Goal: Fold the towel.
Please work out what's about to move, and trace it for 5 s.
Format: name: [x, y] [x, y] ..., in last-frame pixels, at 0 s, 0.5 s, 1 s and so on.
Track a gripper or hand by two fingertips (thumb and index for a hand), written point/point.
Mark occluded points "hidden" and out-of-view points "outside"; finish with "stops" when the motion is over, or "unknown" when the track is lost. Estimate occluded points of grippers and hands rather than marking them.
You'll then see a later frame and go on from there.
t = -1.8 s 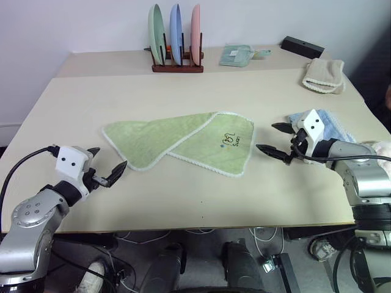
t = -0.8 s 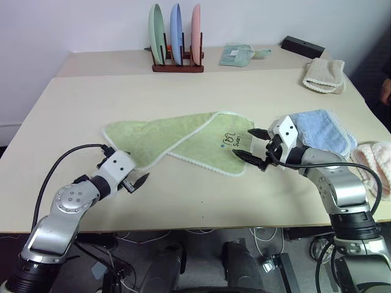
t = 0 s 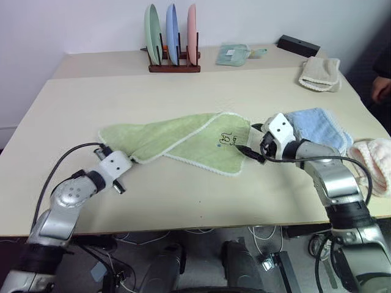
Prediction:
green towel with white trim: [178, 142] [174, 146] [170, 149] [166, 151] [162, 154] [173, 133] [176, 89] [175, 116] [176, 133] [178, 150] [176, 125]
left gripper: [131, 159]/[134, 161] [121, 166]/[123, 169] [114, 171]/[117, 174] [113, 176]/[116, 179] [111, 183]/[113, 186] [105, 144]/[107, 146] [93, 102]/[96, 104] [96, 132]/[99, 135] [99, 145]/[102, 148] [101, 157]/[105, 160] [88, 122]/[91, 125]
right gripper: [250, 126]/[235, 145] [244, 116]/[234, 136] [241, 114]/[236, 128] [240, 114]/[238, 124] [236, 112]/[234, 125] [244, 92]/[244, 96] [256, 62]/[256, 66] [253, 97]/[253, 100] [249, 110]/[249, 113] [245, 123]/[244, 126] [255, 89]/[254, 92]
human hand: [381, 98]/[378, 104] [378, 96]/[375, 103] [375, 95]/[372, 101] [372, 95]/[370, 101] [372, 95]/[370, 101] [372, 94]/[370, 101] outside [361, 80]/[355, 85] [365, 84]/[361, 89] [370, 88]/[366, 94] outside

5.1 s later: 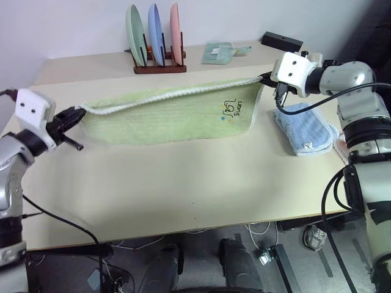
green towel with white trim: [175, 115] [172, 161] [175, 159] [171, 159] [168, 159] [167, 159] [167, 159] [167, 159] [167, 159] [165, 158] [169, 157]
left gripper: [83, 108]/[86, 111] [90, 187]/[93, 190] [93, 179]/[97, 183] [96, 174]/[99, 176] [74, 153]/[91, 156] [75, 151]/[93, 159] [83, 140]/[102, 150] [81, 144]/[101, 154] [93, 146]/[110, 159] [74, 142]/[95, 148] [72, 154]/[94, 161]
right gripper: [258, 76]/[258, 80] [268, 156]/[268, 161] [259, 145]/[258, 149] [242, 133]/[241, 138] [242, 117]/[238, 133] [245, 115]/[240, 135] [245, 118]/[239, 137] [249, 119]/[243, 138] [248, 121]/[242, 140] [248, 123]/[240, 143] [252, 131]/[241, 147]

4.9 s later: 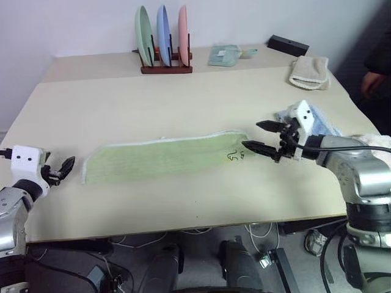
green towel with white trim: [169, 157] [169, 157] [169, 157] [195, 153] [194, 154] [193, 156] [192, 156] [192, 156] [191, 156] [188, 155] [186, 153]
left gripper: [51, 152]/[75, 156] [157, 161]/[171, 178] [172, 160]/[186, 179] [175, 161]/[188, 179] [174, 161]/[187, 178] [172, 160]/[186, 177] [169, 160]/[183, 175] [160, 163]/[177, 175] [147, 167]/[165, 176] [141, 160]/[153, 169] [136, 154]/[141, 161]
right gripper: [256, 124]/[241, 143] [236, 159]/[239, 165] [238, 137]/[244, 153] [276, 140]/[280, 148] [256, 140]/[255, 151] [237, 140]/[230, 154] [230, 129]/[223, 137] [223, 141]/[219, 147] [223, 136]/[217, 151] [215, 141]/[210, 164] [207, 145]/[203, 177]
human hand: [371, 91]/[367, 98] [369, 92]/[365, 98] [369, 92]/[365, 99] [370, 92]/[366, 98] [369, 91]/[365, 98] [368, 91]/[364, 98] [367, 90]/[363, 96] [369, 87]/[362, 93] [369, 85]/[362, 90] outside outside

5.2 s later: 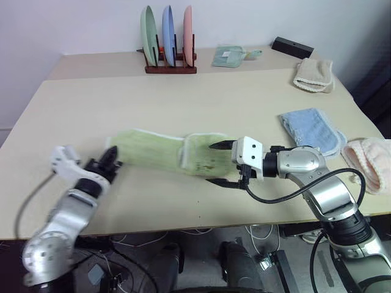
green towel with white trim: [169, 153] [168, 153] [176, 154] [176, 154] [176, 154] [173, 157] [173, 157] [177, 156] [156, 145] [87, 124] [44, 163]
left gripper: [115, 146]/[118, 153] [161, 154]/[165, 156] [192, 161]/[195, 164] [181, 151]/[195, 161] [147, 136]/[150, 137] [153, 147]/[157, 149] [147, 149]/[150, 153] [160, 160]/[159, 167] [150, 150]/[149, 156] [81, 127]/[83, 133] [45, 161]/[46, 170]
right gripper: [208, 146]/[205, 179] [213, 147]/[207, 178] [219, 152]/[212, 181] [221, 146]/[214, 175] [183, 133]/[183, 137] [188, 149]/[185, 157] [198, 142]/[191, 164] [201, 145]/[196, 177] [202, 148]/[197, 181] stops

